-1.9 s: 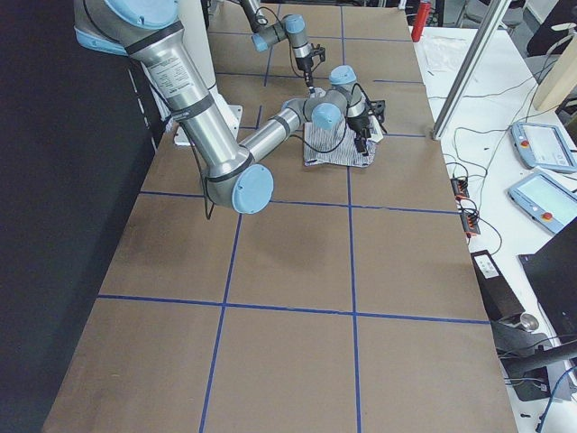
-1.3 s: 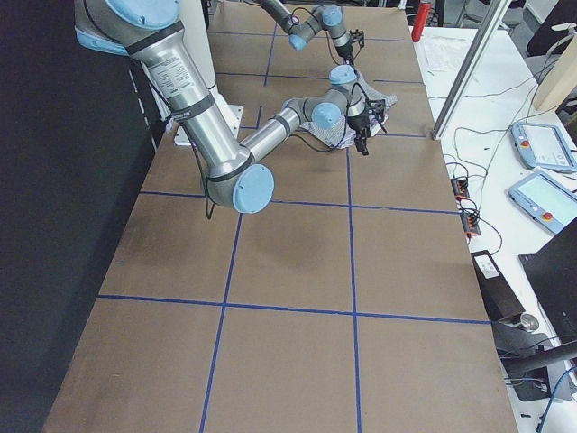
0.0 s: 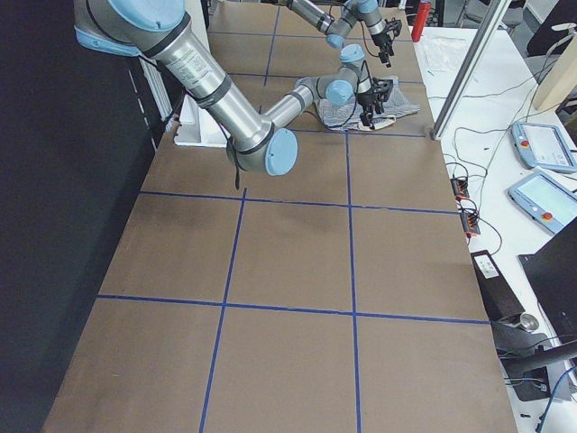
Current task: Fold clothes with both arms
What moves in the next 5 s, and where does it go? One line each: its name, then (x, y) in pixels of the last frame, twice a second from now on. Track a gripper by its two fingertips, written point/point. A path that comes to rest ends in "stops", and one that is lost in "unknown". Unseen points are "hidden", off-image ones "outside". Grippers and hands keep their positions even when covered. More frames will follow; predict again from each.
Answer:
striped shirt: (365, 106) (365, 106) (365, 106) (365, 106) (365, 106) (363, 108) (357, 113) (351, 118) (343, 126) (339, 127) (336, 129)
robot's right gripper: (379, 115)/(373, 130) (378, 114)/(373, 125) (374, 119)/(369, 130) (373, 121)/(369, 132) (371, 121)/(367, 133) (370, 123)/(367, 131) (367, 121)/(367, 121) (350, 129)/(350, 129) (327, 147)/(326, 147) (320, 139)/(318, 147) (298, 120)/(298, 134)

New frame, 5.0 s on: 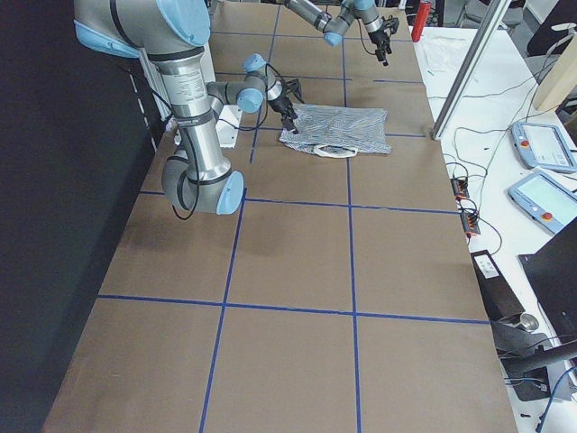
robot's right gripper: (297, 120)/(298, 134) (293, 123)/(297, 132) (286, 126)/(291, 133) (283, 130)/(287, 135) stops

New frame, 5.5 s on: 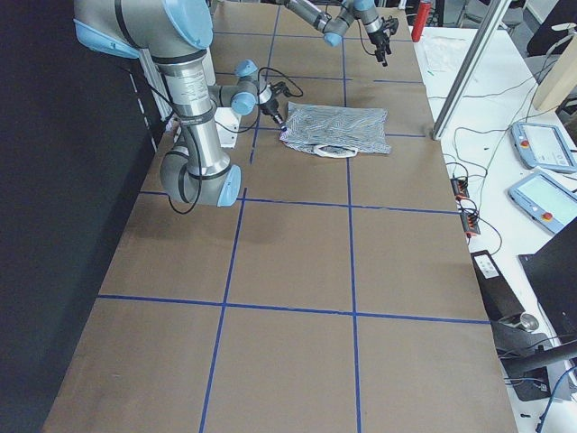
robot's right gripper: (285, 132)/(285, 132) (283, 145)/(283, 145) (275, 149)/(276, 150) (281, 138)/(284, 148) (279, 140)/(283, 152) (275, 146)/(278, 151) (280, 148)/(282, 152) (283, 147)/(286, 152) (285, 148)/(285, 148) (285, 152)/(285, 152) (283, 159)/(283, 159)

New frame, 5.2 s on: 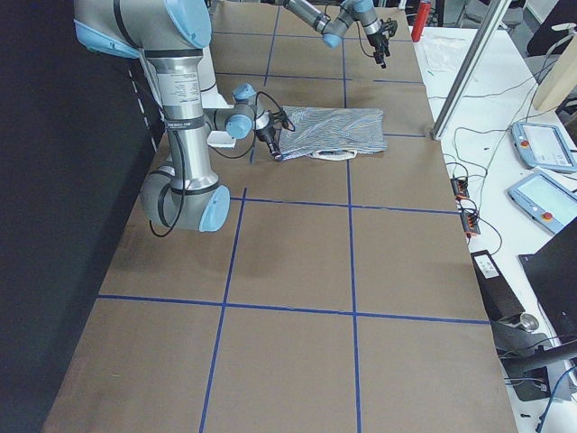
robot's right gripper: (282, 160)/(282, 160) (286, 151)/(287, 159) (300, 138)/(305, 150) (300, 145)/(305, 156) (298, 149)/(303, 159) (298, 152)/(304, 162) (303, 158)/(311, 167) (306, 162)/(313, 171) (315, 145)/(322, 155) (331, 134)/(338, 144) (331, 142)/(337, 151)

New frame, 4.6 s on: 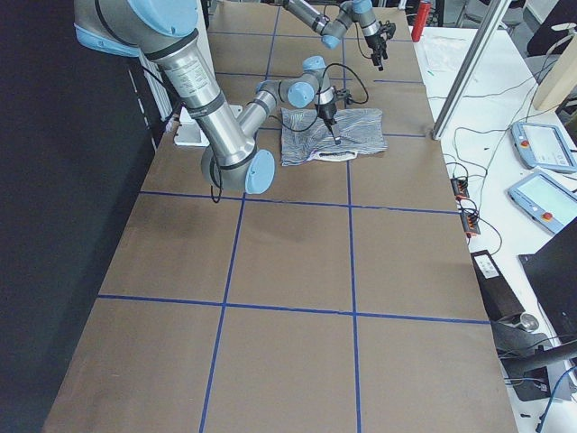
robot's right gripper: (332, 135)/(338, 145) (331, 143)/(337, 152) (329, 148)/(335, 156) (331, 153)/(338, 161) (339, 160)/(346, 168) (346, 170)/(354, 178) (352, 154)/(360, 165) (361, 139)/(368, 151) (368, 143)/(374, 155) (369, 149)/(376, 161) (368, 154)/(376, 165)

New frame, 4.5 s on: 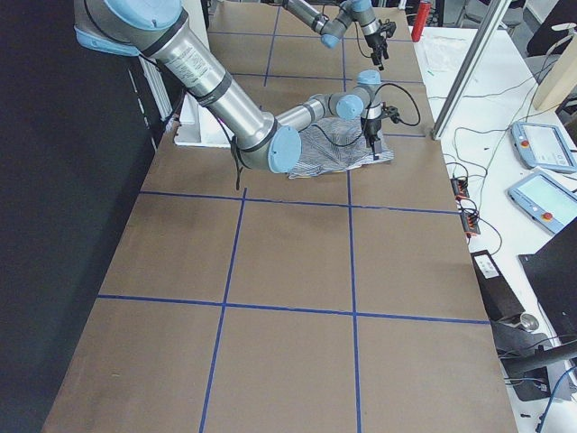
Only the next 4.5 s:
robot's left gripper: (386, 62)/(382, 72) (386, 62)/(382, 72) (387, 62)/(382, 72) (387, 61)/(382, 72) (379, 66)/(375, 74) (347, 77)/(346, 81) (311, 96)/(314, 98) (291, 113)/(294, 114) (284, 119)/(288, 120) (283, 120)/(287, 122)
robot's right gripper: (369, 149)/(376, 160) (368, 154)/(376, 165) (371, 158)/(379, 168) (380, 172)/(390, 182) (381, 153)/(390, 167) (363, 139)/(367, 158) (348, 135)/(343, 158) (345, 137)/(339, 160) stops

